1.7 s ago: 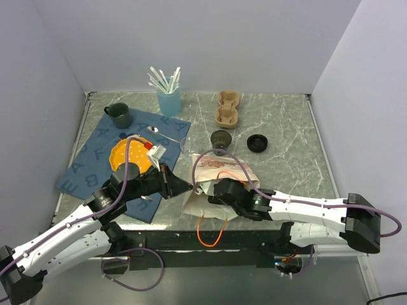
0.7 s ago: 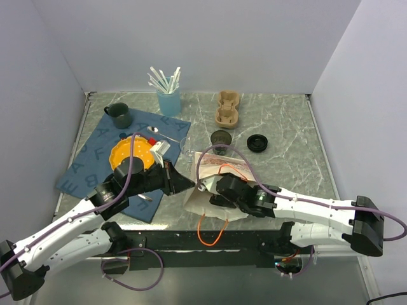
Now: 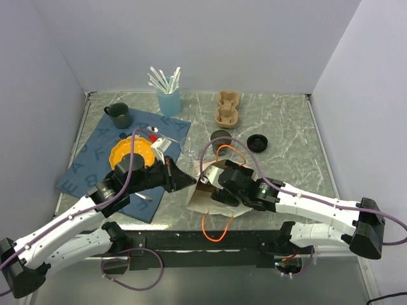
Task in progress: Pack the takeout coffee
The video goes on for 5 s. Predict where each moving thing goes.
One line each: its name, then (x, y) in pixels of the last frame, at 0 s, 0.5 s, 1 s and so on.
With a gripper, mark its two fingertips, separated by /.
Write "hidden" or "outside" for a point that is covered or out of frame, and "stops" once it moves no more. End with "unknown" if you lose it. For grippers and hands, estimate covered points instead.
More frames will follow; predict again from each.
paper bag with orange handles: (223, 187) (224, 186) (226, 183) (227, 183) (225, 182) (225, 179) stops
robot's left gripper: (196, 180)/(196, 180) (197, 178)/(197, 178) (198, 172)/(198, 172) (197, 168)/(197, 168) (195, 166)/(196, 165) (189, 149)/(197, 149) (166, 122)/(189, 118) (151, 93)/(174, 84) (165, 82)/(179, 81) (166, 71)/(177, 71) (170, 76)/(178, 76)
robot's right gripper: (229, 191)/(238, 170) (229, 190)/(238, 169) (228, 192)/(236, 173) (226, 191)/(233, 173) (222, 187)/(229, 168) (221, 176)/(230, 158) (218, 152)/(235, 133) (248, 160)/(269, 147) (259, 155)/(282, 143) (251, 150)/(276, 140) (250, 149)/(275, 139)

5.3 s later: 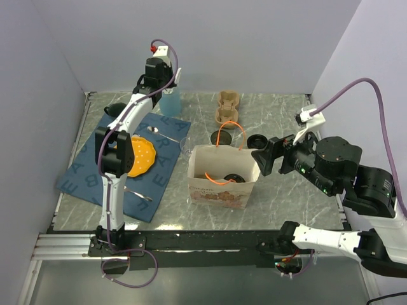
white wrapped straw: (163, 86) (163, 83) (163, 75) (163, 69) (179, 106) (190, 131) (201, 149) (207, 163) (202, 180) hidden hidden
robot's left gripper: (174, 78)/(174, 78) (171, 71)/(171, 71) (162, 46)/(162, 46) (159, 45)/(159, 45) (152, 82)/(152, 82) (164, 118)/(164, 118) (189, 128)/(189, 128) (198, 137)/(199, 137) (186, 121)/(201, 119) (157, 135)/(171, 139) (151, 141)/(166, 144)
robot's right gripper: (251, 150)/(276, 141) (256, 152)/(281, 143) (260, 155)/(283, 145) (269, 160)/(291, 149) (272, 162)/(293, 154) (287, 171)/(305, 166) (284, 173)/(304, 168) (280, 173)/(302, 167) (278, 167)/(301, 162) (265, 166)/(288, 163) (267, 166)/(289, 163)

